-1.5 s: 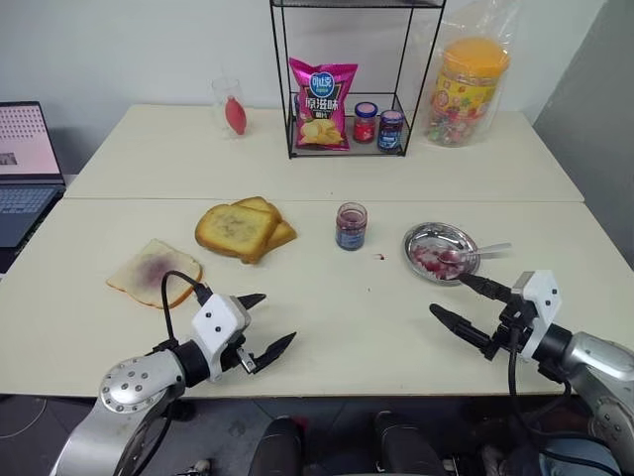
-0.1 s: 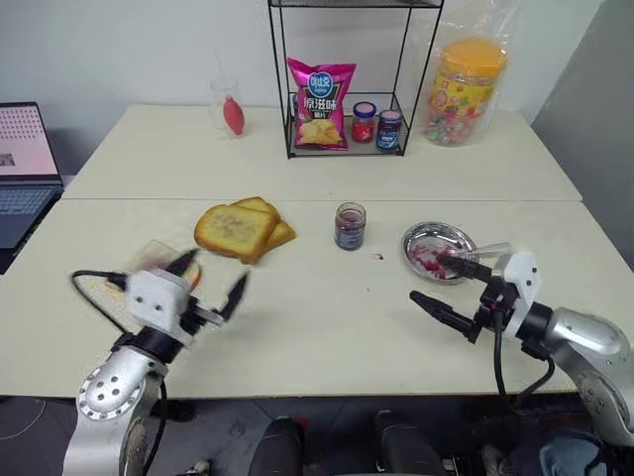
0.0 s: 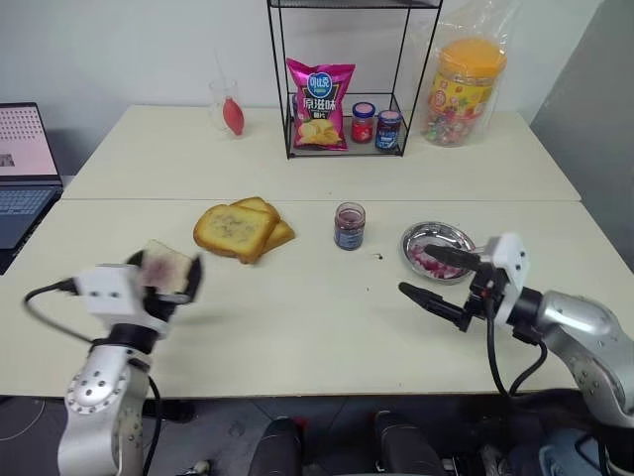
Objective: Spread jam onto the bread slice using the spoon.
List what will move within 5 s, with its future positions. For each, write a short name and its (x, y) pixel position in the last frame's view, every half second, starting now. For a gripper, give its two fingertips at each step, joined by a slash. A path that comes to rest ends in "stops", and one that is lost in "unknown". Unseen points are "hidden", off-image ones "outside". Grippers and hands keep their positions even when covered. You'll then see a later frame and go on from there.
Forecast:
white bread slice with purple stain: (156, 273) (156, 273) (156, 273) (156, 268) (197, 248) (297, 217) (340, 314) (330, 313) stops
left gripper: (145, 250)/(200, 254) (150, 266)/(185, 266) (156, 281)/(170, 279) (164, 281)/(172, 278) (197, 256)/(203, 252) (269, 218)/(273, 213) (318, 305)/(323, 302) (312, 300)/(319, 301) (287, 286)/(311, 302) (322, 243)/(342, 295) (375, 256)/(381, 316)
right gripper: (398, 286)/(424, 248) (393, 295)/(411, 254) (387, 304)/(398, 259) (385, 306)/(392, 261) (389, 303)/(397, 258) (400, 298)/(409, 255) (409, 310)/(420, 267) (408, 316)/(419, 273) (416, 305)/(434, 262) (454, 249)/(483, 227) (507, 227)/(508, 249)

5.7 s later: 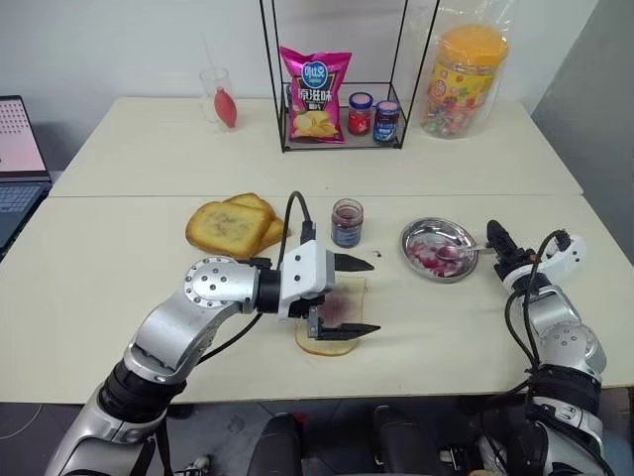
metal spoon: (470, 250) (470, 225) (471, 194) (384, 170) (361, 185) (355, 203) (353, 209) (353, 204) (356, 197) (360, 192) (360, 185)
left gripper: (375, 268)/(381, 327) (354, 251)/(369, 304) (328, 231)/(353, 277) (283, 219)/(319, 248) (274, 223)/(311, 248) (278, 233)/(315, 257) (282, 238)/(318, 263) (284, 239)/(319, 263) (287, 238)/(321, 262) (287, 234)/(322, 259) (278, 245)/(310, 273)
right gripper: (491, 222)/(492, 240) (497, 193)/(498, 210) (502, 156)/(503, 172) (399, 125)/(400, 139) (362, 146)/(365, 156) (347, 169)/(352, 177) (348, 177)/(354, 185) (355, 172)/(360, 181) (364, 162)/(368, 173) (374, 157)/(377, 170) (378, 146)/(380, 158)

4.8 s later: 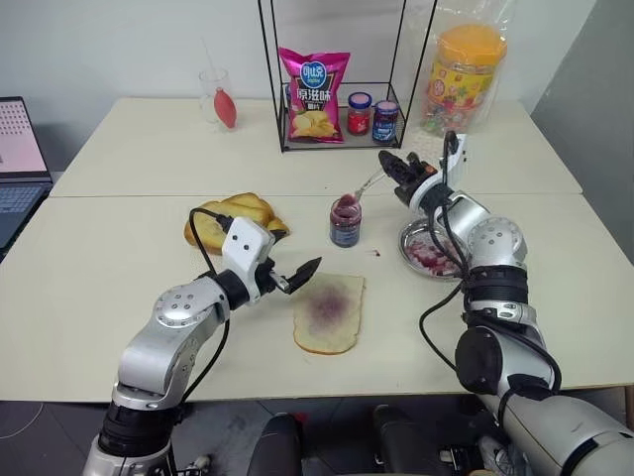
metal spoon: (362, 187) (358, 180) (336, 236) (320, 273) (324, 288) (323, 292) (355, 267) (319, 299) (350, 285) (369, 264) (432, 223)
left gripper: (287, 232)/(322, 257) (263, 264)/(293, 297) (262, 287)/(289, 327) (266, 302)/(288, 347) (268, 302)/(291, 347) (265, 309)/(287, 354) (269, 307)/(292, 353) (270, 306)/(293, 351) (273, 306)/(296, 351) (292, 284)/(315, 331) (367, 233)/(387, 290)
right gripper: (380, 153)/(382, 166) (374, 136)/(377, 148) (334, 199)/(339, 208) (300, 244)/(308, 250) (316, 247)/(322, 256) (325, 250)/(330, 260) (364, 229)/(368, 241) (318, 256)/(324, 265) (354, 247)/(359, 256) (379, 223)/(383, 235) (456, 184)/(458, 200)

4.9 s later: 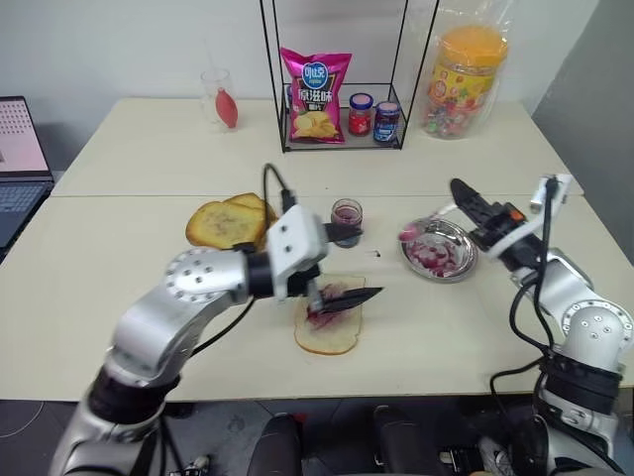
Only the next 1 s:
metal spoon: (428, 221) (446, 231) (465, 241)
left gripper: (364, 231)/(384, 289) (381, 242)/(400, 296) (399, 253)/(416, 303)
right gripper: (453, 180)/(455, 196) (468, 196)/(470, 213) (483, 212)/(485, 230)

